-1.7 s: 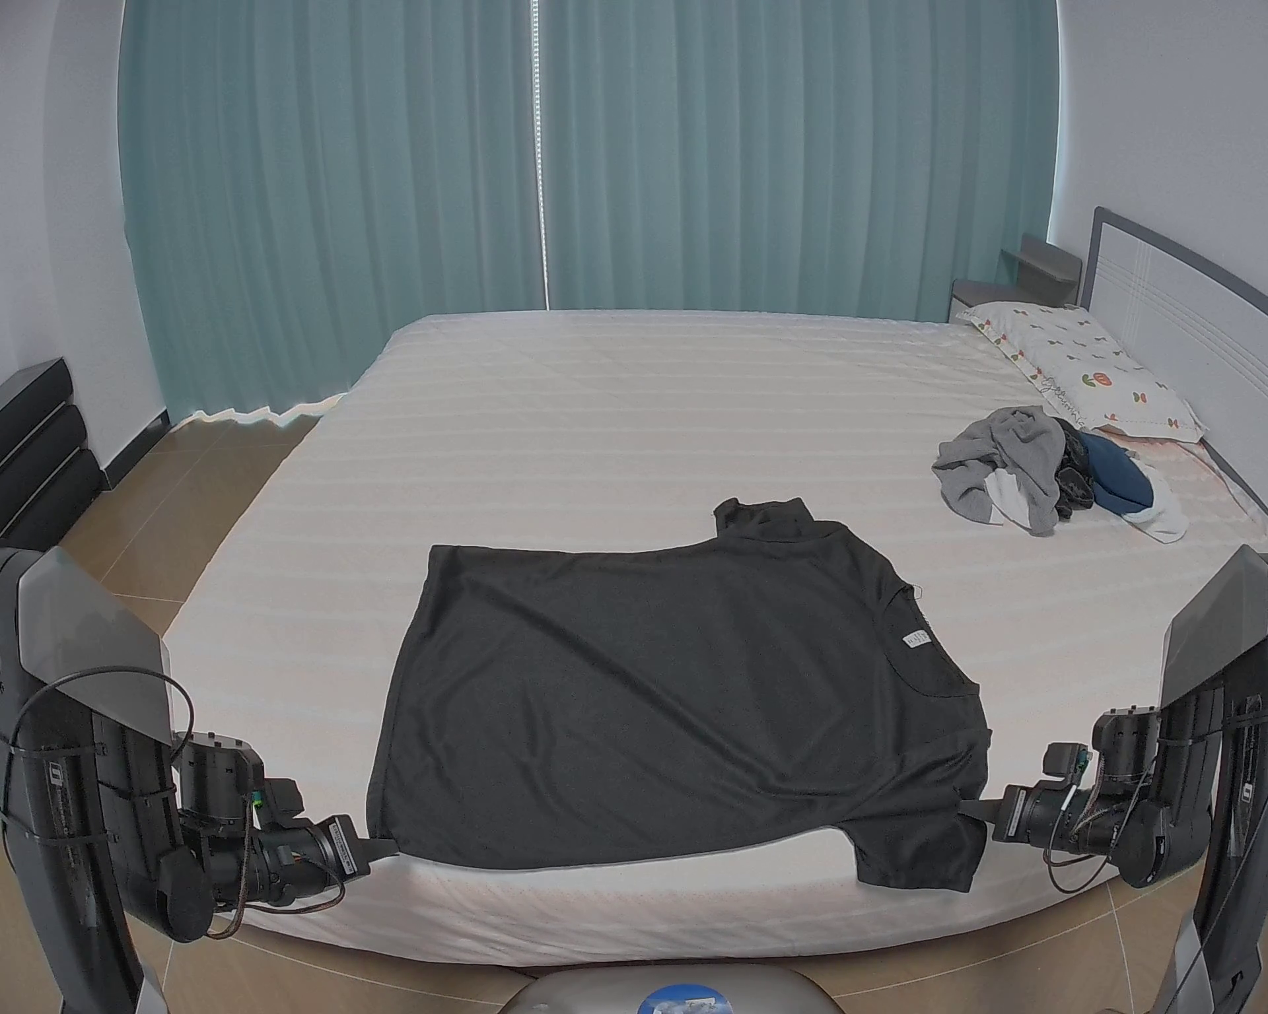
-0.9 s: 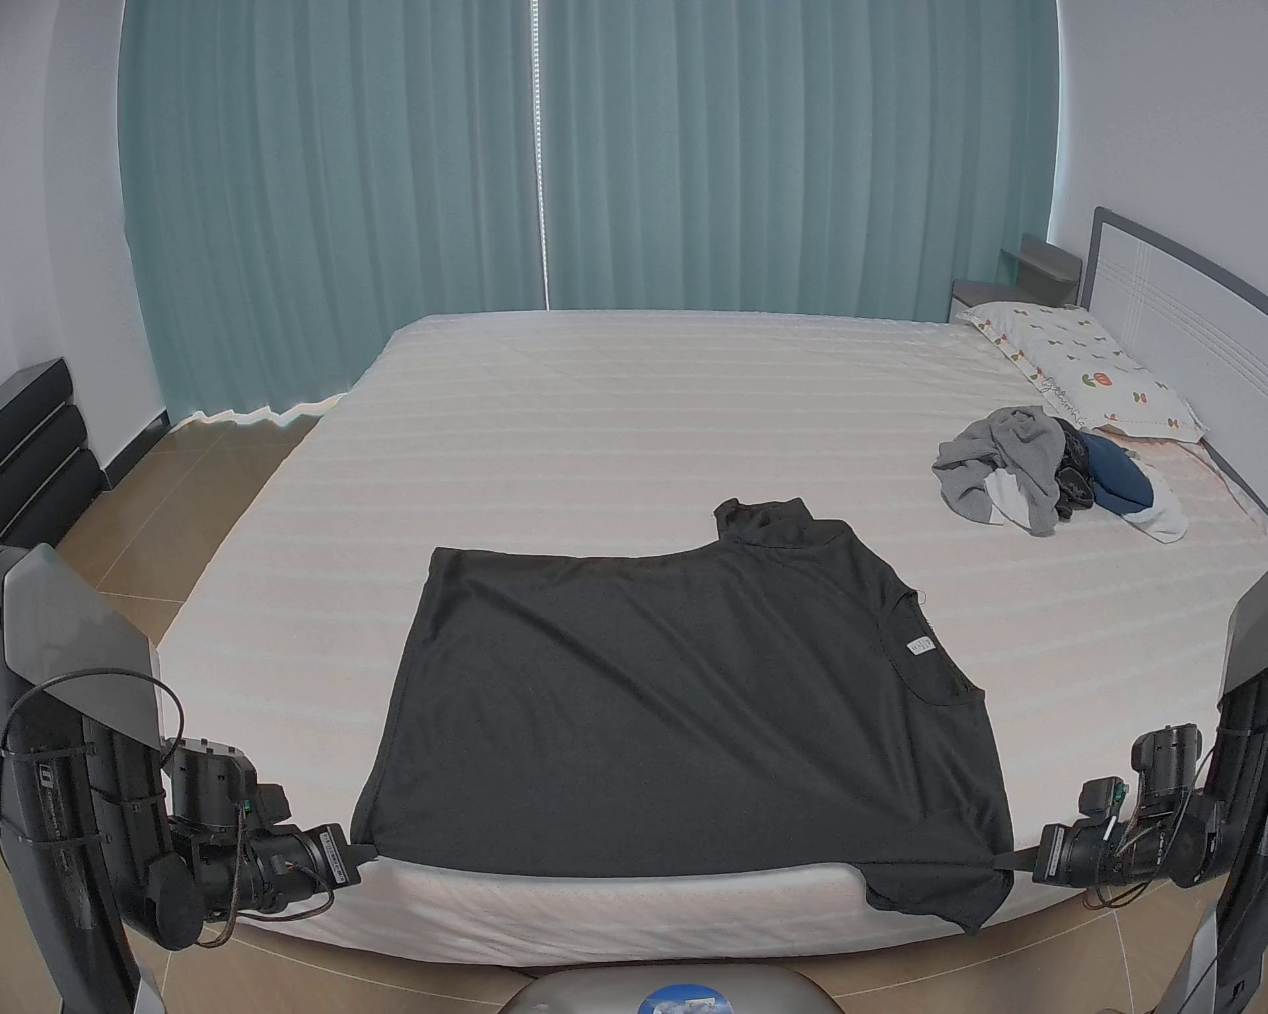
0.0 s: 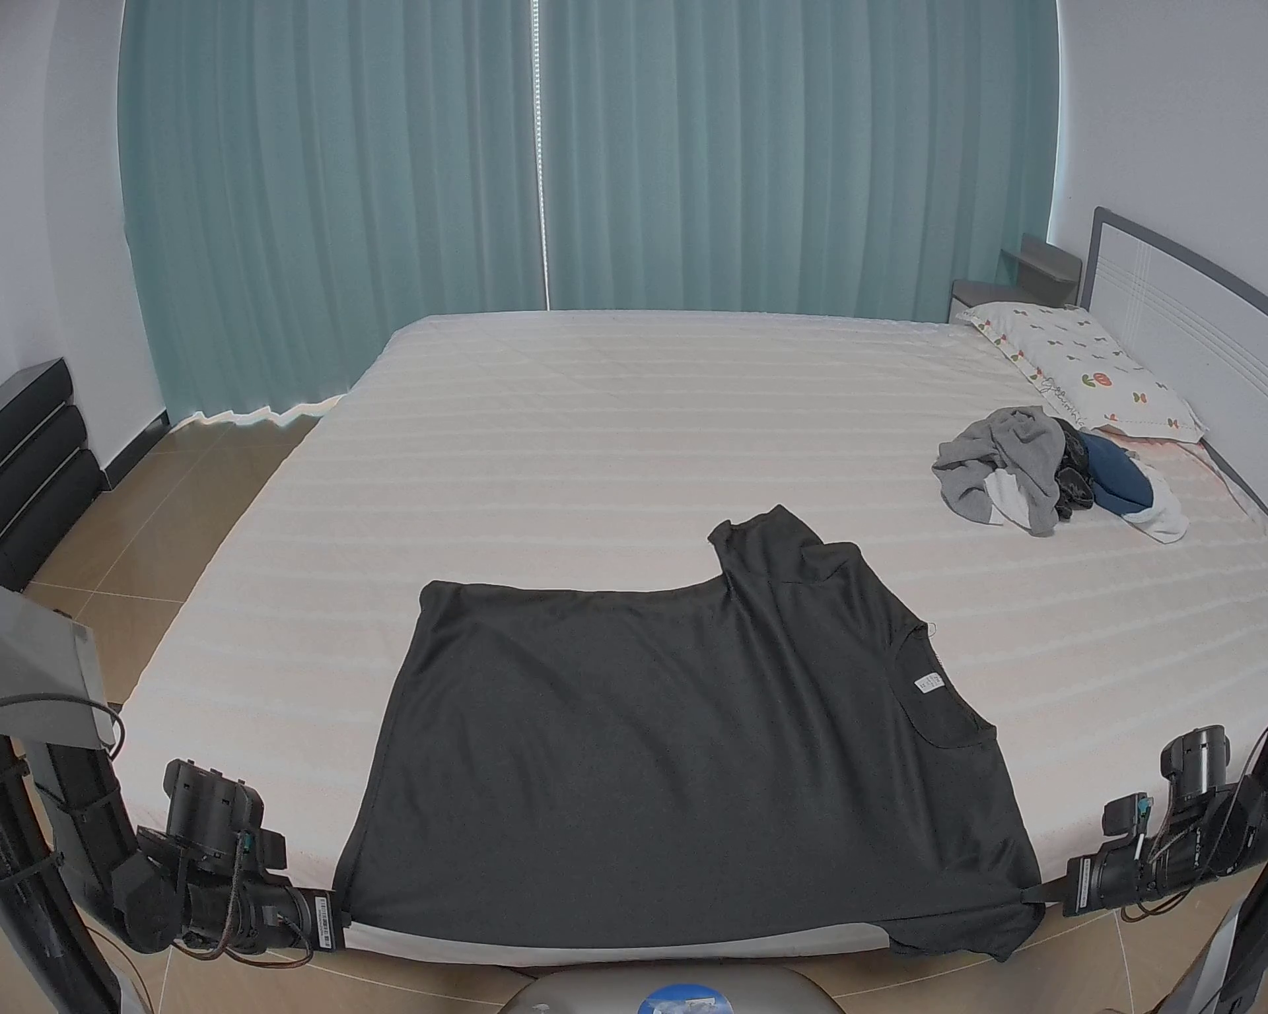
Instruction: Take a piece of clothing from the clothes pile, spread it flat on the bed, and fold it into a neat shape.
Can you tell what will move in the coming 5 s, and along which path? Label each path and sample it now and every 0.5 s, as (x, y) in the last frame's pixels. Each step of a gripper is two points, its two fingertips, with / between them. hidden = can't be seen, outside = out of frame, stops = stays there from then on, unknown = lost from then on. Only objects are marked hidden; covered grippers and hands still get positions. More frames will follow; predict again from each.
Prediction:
black T-shirt: (693, 760) (697, 745) (700, 730) (700, 719) (697, 713) (695, 715) (695, 715) (695, 715) (689, 715) (672, 716) (637, 727)
robot's left gripper: (338, 922)/(343, 923) (324, 931)/(329, 932) (323, 862)/(328, 862) (319, 769)/(323, 768) (335, 769)/(339, 767) (362, 761)/(366, 760) (379, 756)/(383, 754) (346, 769)/(419, 734) (335, 777)/(403, 727) (342, 797)/(408, 745) (324, 782)/(385, 726)
robot's right gripper: (1030, 890)/(1033, 889) (1038, 909)/(1041, 908) (1049, 856)/(1052, 856) (1042, 772)/(1045, 773) (1023, 749)/(1026, 749) (991, 733)/(994, 733) (972, 737)/(975, 738) (945, 716)/(997, 741) (970, 715)/(1014, 761) (981, 727)/(1022, 772) (966, 754)/(1009, 796)

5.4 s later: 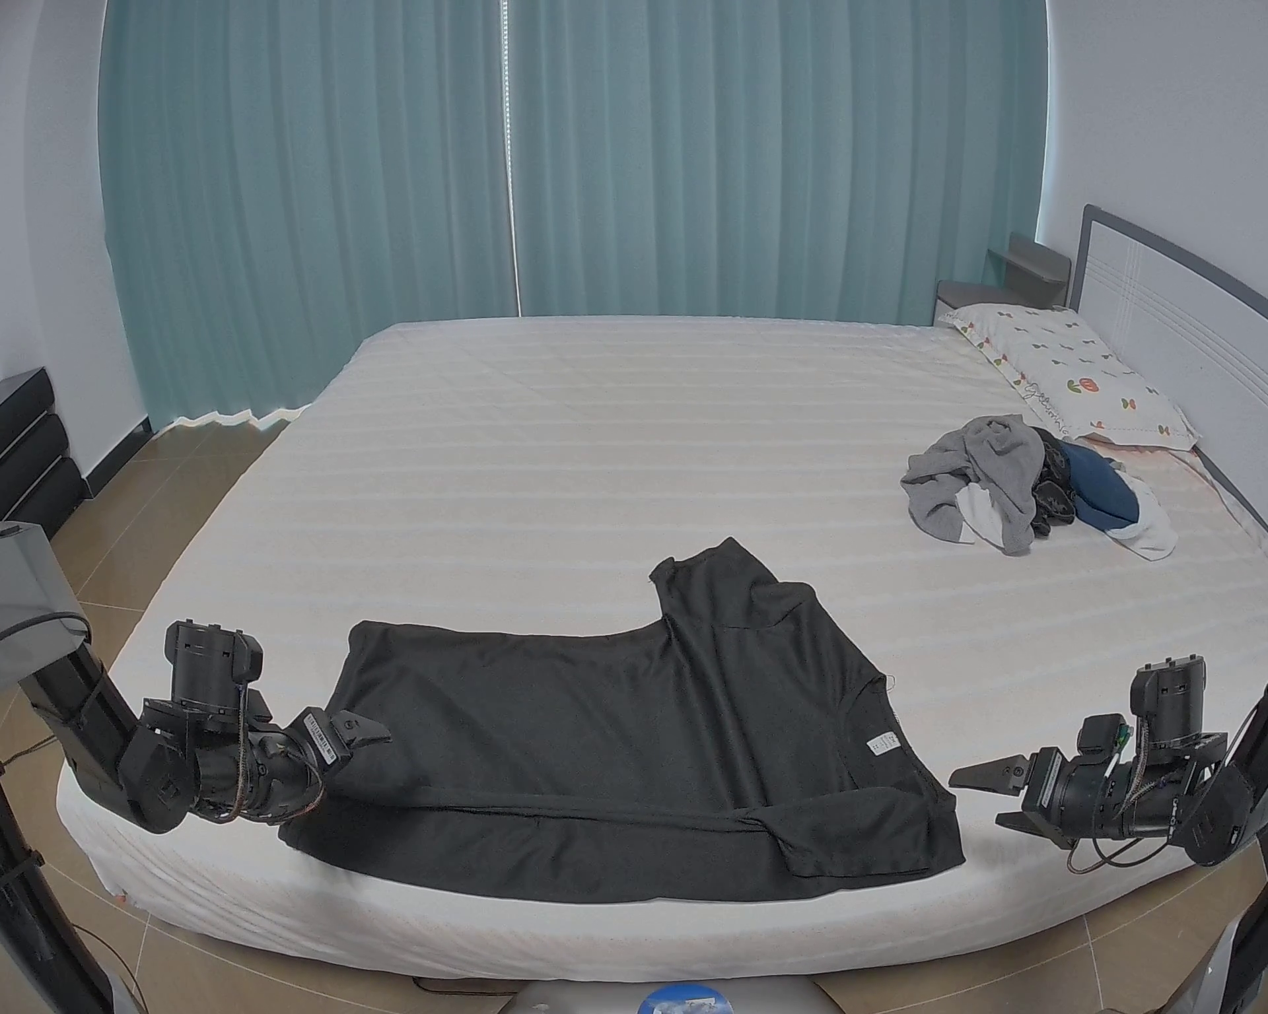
robot's left gripper: (323, 794)/(384, 739) (333, 807)/(395, 755) (333, 763)/(379, 694) (321, 728)/(357, 656) (308, 762)/(364, 733) (306, 770)/(364, 744) (326, 762)/(360, 742) (324, 759)/(328, 757) (309, 746)/(312, 744) stops
robot's right gripper: (956, 770)/(1001, 810) (955, 771)/(1000, 810) (955, 770)/(1000, 809) (956, 769)/(1001, 810) (952, 773)/(997, 813) (947, 780)/(993, 819) (947, 780)/(993, 819) (949, 766)/(994, 805) (922, 766)/(972, 799) (866, 749)/(925, 772) (882, 758)/(907, 767)

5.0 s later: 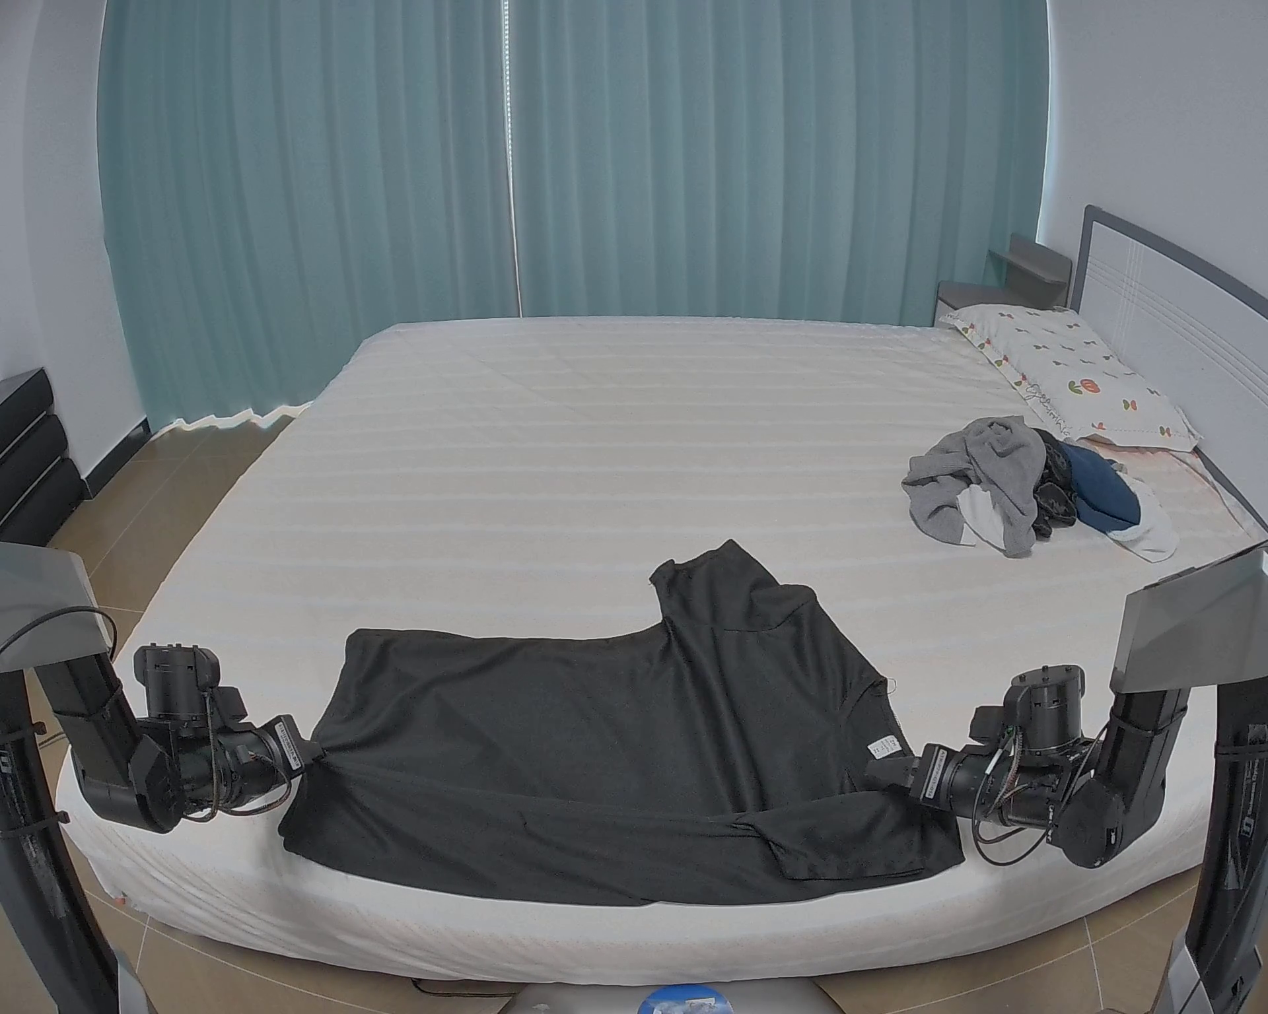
robot's left gripper: (315, 753)/(319, 750) (315, 754)/(319, 752) (294, 766)/(341, 740) (295, 753)/(348, 721) (307, 758)/(356, 730) (320, 745)/(323, 744) (286, 737)/(289, 735) (265, 761)/(268, 759) (255, 771)/(258, 770) (248, 793)/(251, 792) (244, 835)/(248, 835)
robot's right gripper: (882, 758)/(907, 767) (909, 761)/(913, 762) (915, 770)/(918, 770) (914, 771)/(917, 772) (912, 772)/(915, 773) (914, 770)/(917, 771) (937, 754)/(940, 755) (971, 741)/(974, 742) (980, 756)/(982, 757) (991, 779)/(994, 780) (997, 802)/(1001, 803)

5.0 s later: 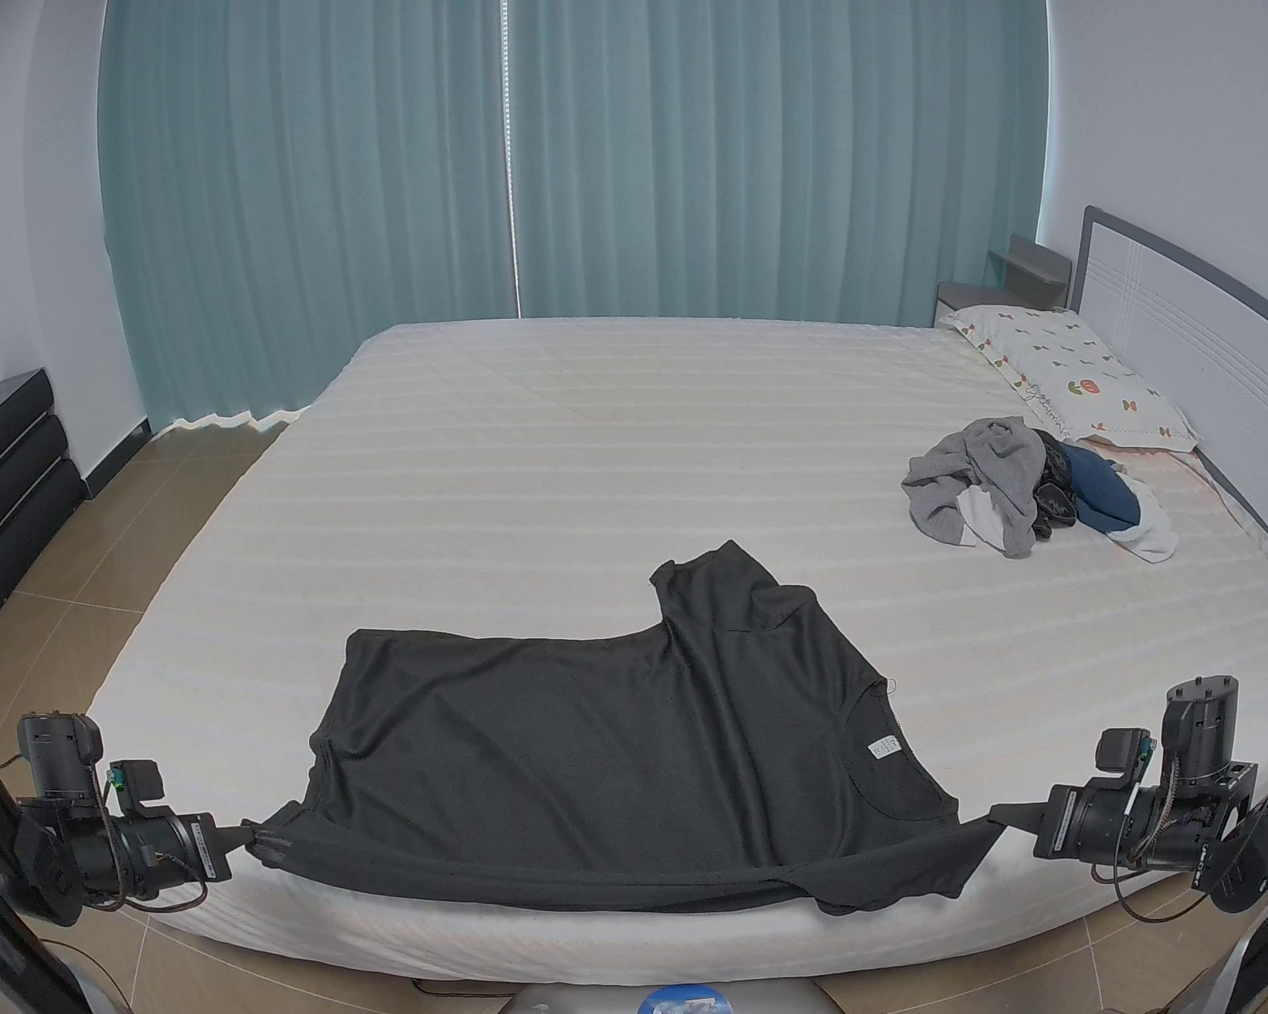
black T-shirt: (630, 757) (630, 759) (630, 755) (630, 757) (630, 757) (632, 757) (632, 757) (630, 756) (637, 758) (650, 769) (652, 786)
robot's left gripper: (244, 835)/(248, 835) (236, 851)/(240, 851) (237, 809)/(241, 809) (263, 789)/(267, 788) (285, 793)/(288, 792) (298, 792)/(301, 790) (270, 803)/(330, 772) (259, 795)/(312, 752) (259, 786)/(310, 740) (260, 786)/(310, 740) (260, 765)/(306, 710)
robot's right gripper: (997, 802)/(1001, 803) (996, 821)/(999, 821) (977, 766)/(981, 767) (944, 753)/(948, 754) (927, 753)/(930, 754) (917, 769)/(920, 770) (888, 731)/(943, 764) (911, 703)/(948, 765) (922, 703)/(958, 768) stops

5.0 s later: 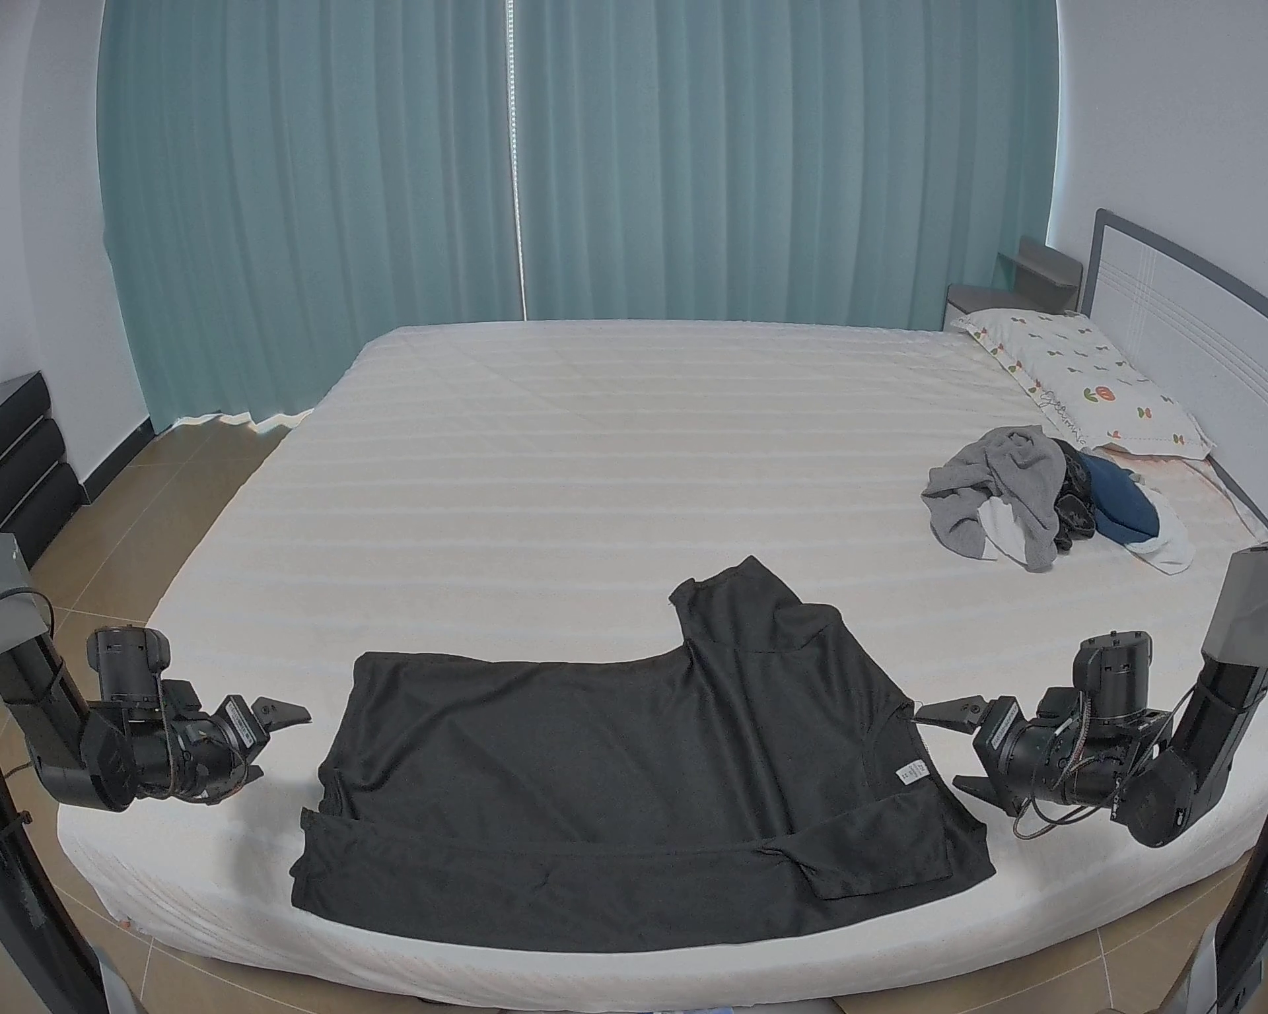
robot's left gripper: (260, 765)/(306, 710) (275, 691)/(320, 637) (343, 652)/(391, 605) (368, 655)/(381, 643) (345, 622)/(348, 618) (340, 617)/(344, 613) (338, 632)/(341, 628) (338, 633)/(341, 629) (323, 617)/(326, 614) stops
robot's right gripper: (922, 706)/(958, 770) (922, 707)/(959, 771) (921, 712)/(957, 776) (915, 712)/(953, 774) (869, 631)/(914, 690) (815, 576)/(876, 618) (809, 571)/(866, 611) (834, 598)/(837, 600) (856, 573)/(859, 576) (863, 569)/(867, 572) (873, 564)/(876, 566)

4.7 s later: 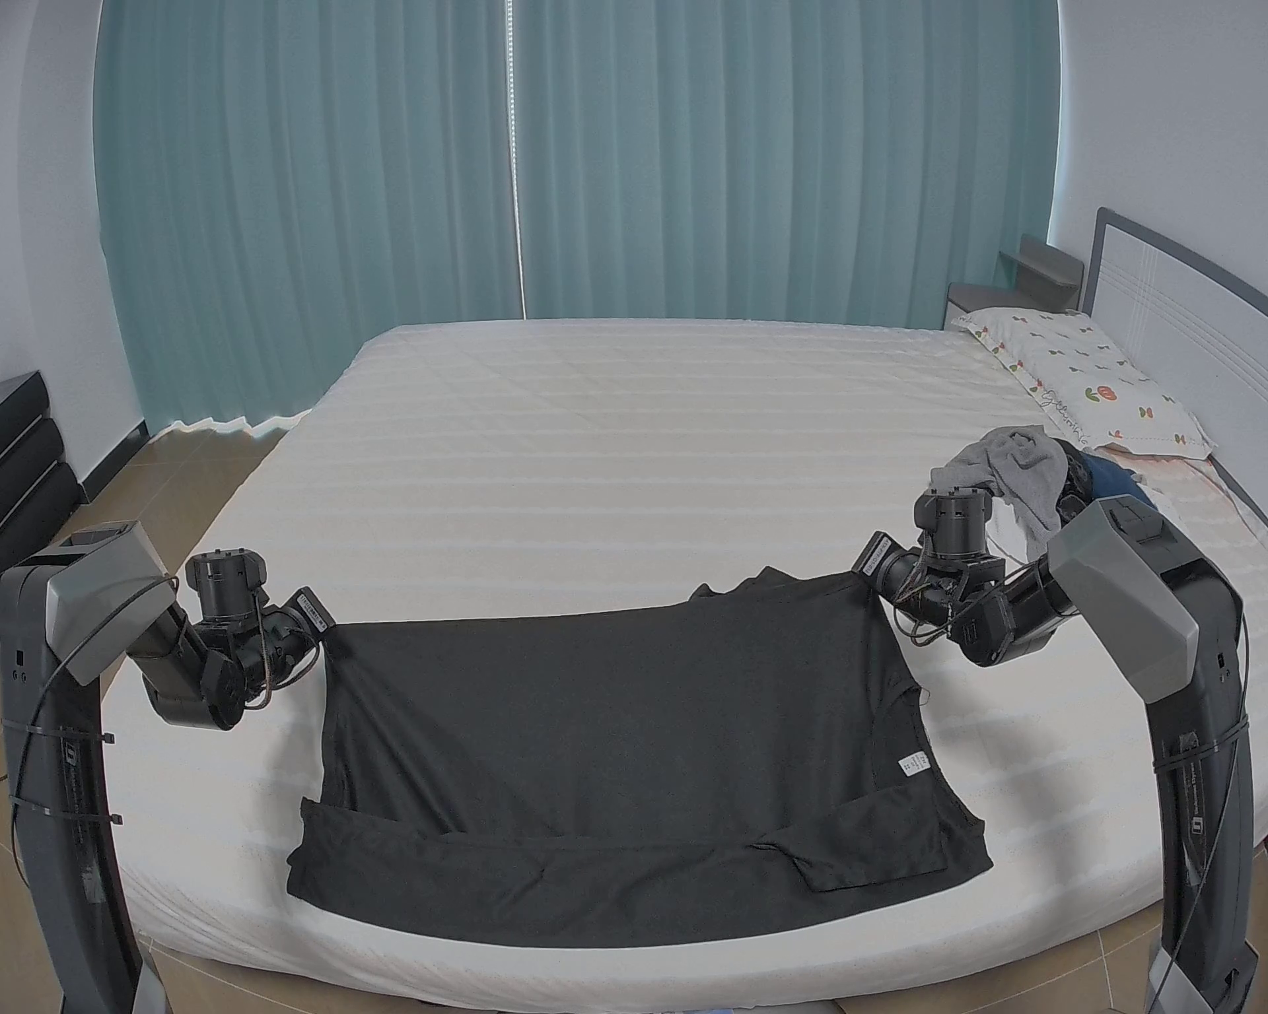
black T-shirt: (644, 764) (644, 766) (642, 774) (641, 791) (639, 807) (638, 824) stops
robot's left gripper: (322, 620)/(326, 617) (323, 626)/(327, 623) (316, 631)/(320, 628) (313, 658)/(318, 656) (294, 697)/(299, 696) (297, 768)/(302, 768) (291, 801)/(325, 798) (274, 790)/(343, 783) (277, 755)/(337, 723) (317, 743)/(349, 720) (320, 739)/(323, 736)
robot's right gripper: (871, 557)/(874, 560) (875, 570)/(878, 572) (880, 597)/(883, 599) (895, 637)/(898, 639) (911, 679)/(914, 680) (916, 737)/(920, 737) (910, 755)/(914, 756) (884, 706)/(943, 735) (893, 660)/(937, 718) (900, 659)/(936, 724) (895, 652)/(931, 716)

